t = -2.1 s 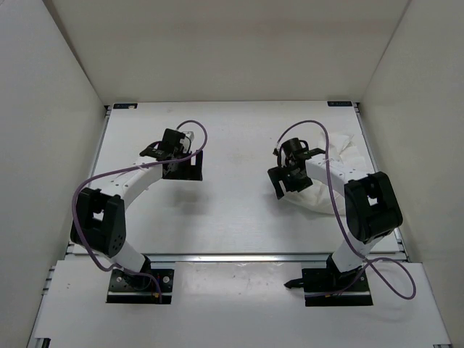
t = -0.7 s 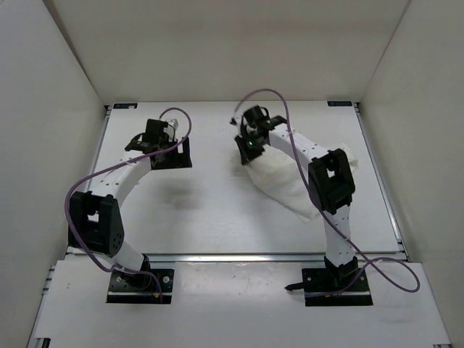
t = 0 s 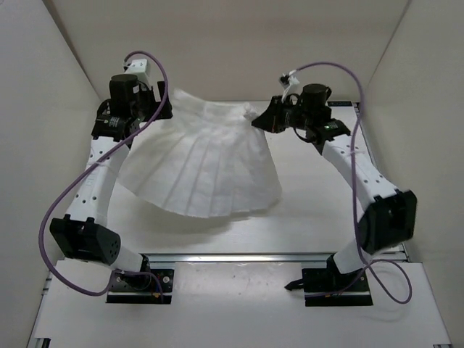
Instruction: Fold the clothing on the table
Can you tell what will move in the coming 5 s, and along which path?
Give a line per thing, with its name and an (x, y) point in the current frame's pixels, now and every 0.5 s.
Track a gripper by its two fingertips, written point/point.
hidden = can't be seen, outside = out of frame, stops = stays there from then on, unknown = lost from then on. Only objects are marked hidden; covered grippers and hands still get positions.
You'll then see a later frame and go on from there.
white pleated skirt: (203, 159) (245, 198) (246, 195) (247, 192) (249, 186) (249, 186) (249, 186) (248, 175) (248, 152) (247, 170) (245, 194)
robot's left gripper: (147, 106)/(174, 104) (188, 154)/(209, 156) (221, 147)/(224, 147) (220, 161)/(220, 161) (208, 160)/(219, 159) (194, 146)/(208, 143) (199, 153)/(211, 150) (205, 150)/(210, 148) (209, 126)/(209, 126) (198, 87)/(198, 87) (196, 170)/(196, 170)
robot's right gripper: (253, 125)/(253, 125) (270, 147)/(284, 150) (280, 156)/(280, 156) (277, 164)/(277, 164) (265, 151)/(272, 152) (276, 129)/(287, 130) (273, 138)/(284, 139) (267, 138)/(271, 138) (270, 114)/(270, 114) (281, 94)/(281, 94) (276, 183)/(276, 183)

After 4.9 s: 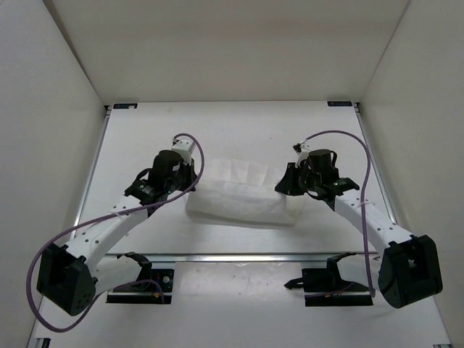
white pleated skirt: (245, 194) (243, 195) (246, 185) (246, 185) (243, 183) (243, 178) (244, 173) (244, 173) (246, 172) (250, 169) (244, 156)
robot's left gripper: (197, 176)/(197, 176) (201, 172)/(201, 172) (198, 158)/(212, 158) (206, 153)/(206, 153) (205, 189)/(205, 189) (205, 181)/(209, 181) (195, 167)/(204, 166) (196, 173)/(197, 173) (197, 179)/(198, 179) (210, 174)/(211, 174) (226, 167)/(227, 167)
robot's right gripper: (277, 188)/(277, 188) (274, 179)/(274, 179) (277, 168)/(286, 170) (272, 162)/(272, 162) (269, 195)/(269, 195) (272, 169)/(280, 170) (290, 165)/(308, 168) (284, 174)/(302, 175) (287, 172)/(295, 171) (286, 164)/(286, 164) (249, 135)/(249, 135)

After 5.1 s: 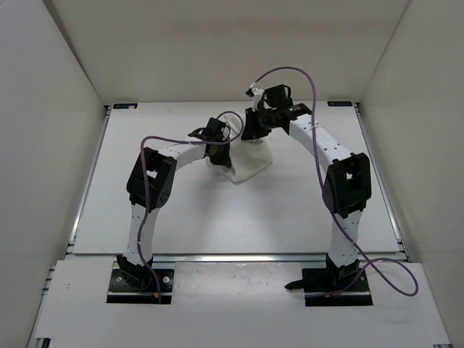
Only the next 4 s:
white pleated skirt: (244, 154) (242, 158) (229, 161) stops
robot's left gripper: (228, 166)/(229, 166) (225, 169)/(226, 169) (191, 159)/(208, 153) (217, 148)/(217, 148) (214, 162)/(214, 162) (182, 158)/(202, 154) (178, 180)/(200, 179) (171, 188)/(194, 186) (173, 190)/(196, 188)
robot's right gripper: (244, 139)/(244, 139) (232, 160)/(232, 160) (230, 143)/(241, 140) (244, 152)/(244, 152) (240, 157)/(240, 157) (252, 132)/(263, 132) (271, 155)/(289, 155) (283, 170)/(302, 171) (279, 154)/(297, 155)

